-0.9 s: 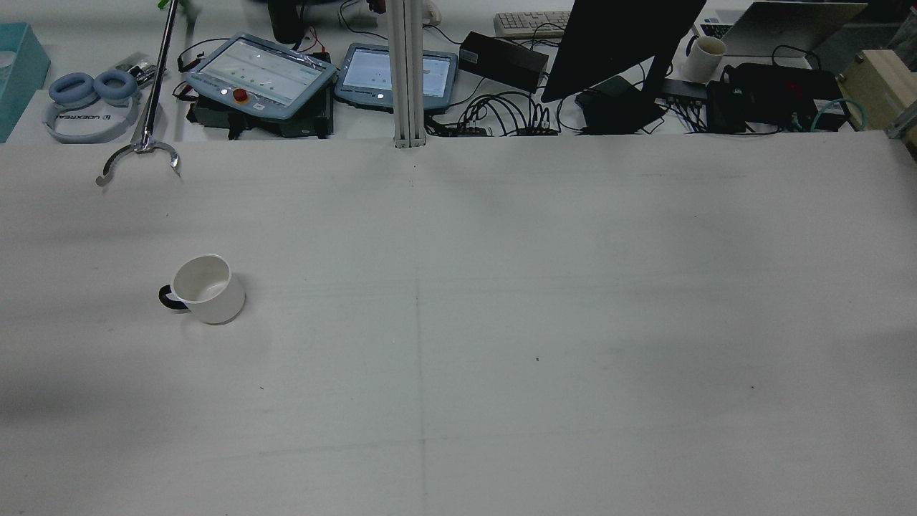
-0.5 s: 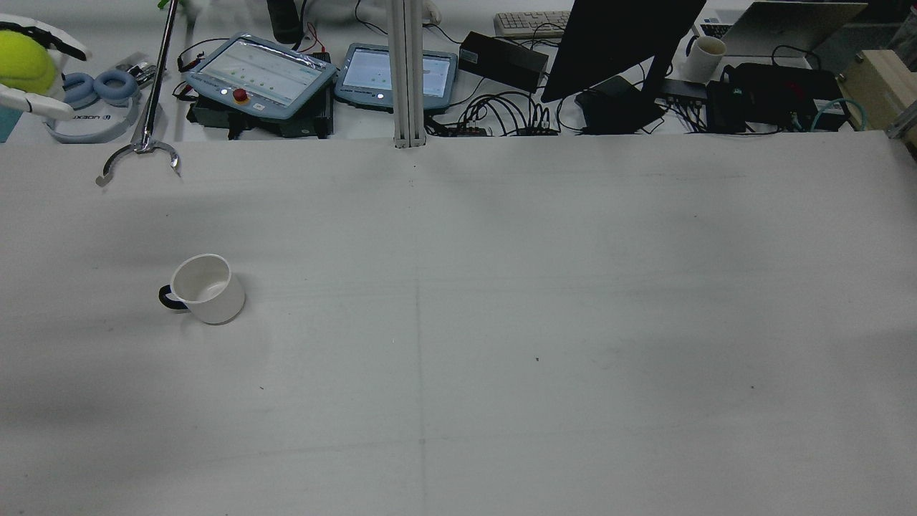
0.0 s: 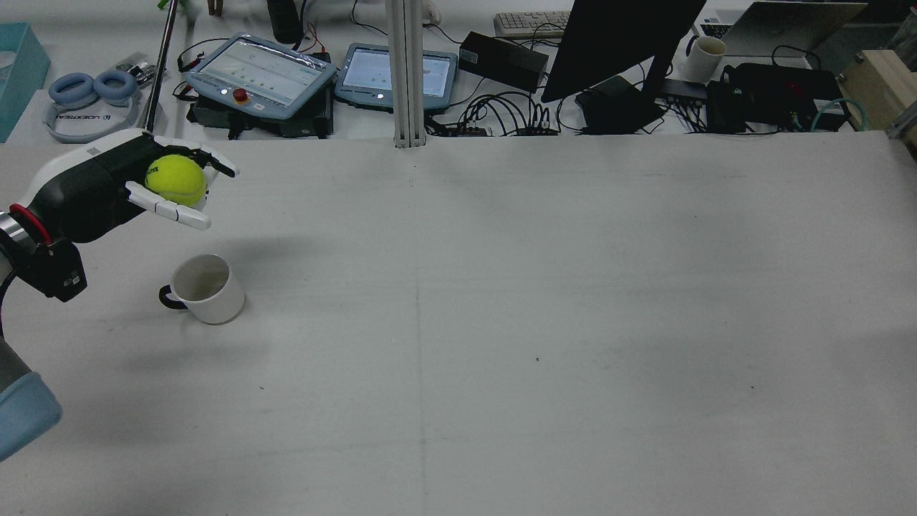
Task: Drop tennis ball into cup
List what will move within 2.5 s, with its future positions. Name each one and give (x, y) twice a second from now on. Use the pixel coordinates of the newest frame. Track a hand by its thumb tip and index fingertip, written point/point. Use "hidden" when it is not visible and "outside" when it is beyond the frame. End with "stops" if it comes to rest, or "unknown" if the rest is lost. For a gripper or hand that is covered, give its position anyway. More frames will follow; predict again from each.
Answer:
yellow tennis ball: (175, 182) (182, 193) (184, 198) (191, 212) (209, 287) (208, 287)
robot hand: (209, 224)/(235, 175) (210, 233)/(244, 175) (211, 239)/(234, 155) (201, 241)/(212, 135) (188, 244)/(198, 133) (172, 199)/(179, 77)

